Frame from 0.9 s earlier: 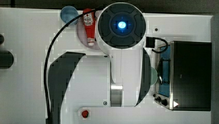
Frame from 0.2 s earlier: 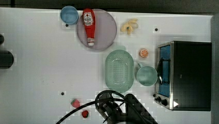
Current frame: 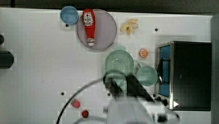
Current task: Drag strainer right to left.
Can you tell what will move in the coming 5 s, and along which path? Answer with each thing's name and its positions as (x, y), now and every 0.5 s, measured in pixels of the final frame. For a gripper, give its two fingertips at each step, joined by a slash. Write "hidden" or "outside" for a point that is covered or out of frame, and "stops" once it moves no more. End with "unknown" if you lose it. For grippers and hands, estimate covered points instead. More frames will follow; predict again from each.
green oval strainer: (119, 71) (119, 71) (119, 71) (119, 71) (114, 71) (107, 71) (99, 73) (87, 74) (66, 75) (59, 75) (56, 72)
gripper: (129, 106)/(114, 86) (117, 91)/(111, 75) (112, 80)/(109, 65) (110, 80)/(108, 67) (104, 81)/(102, 67) (97, 81)/(95, 67) (89, 82)/(88, 69) (77, 82)/(77, 68) (64, 81)/(64, 68) (54, 82)/(55, 68) (47, 78)/(48, 65)

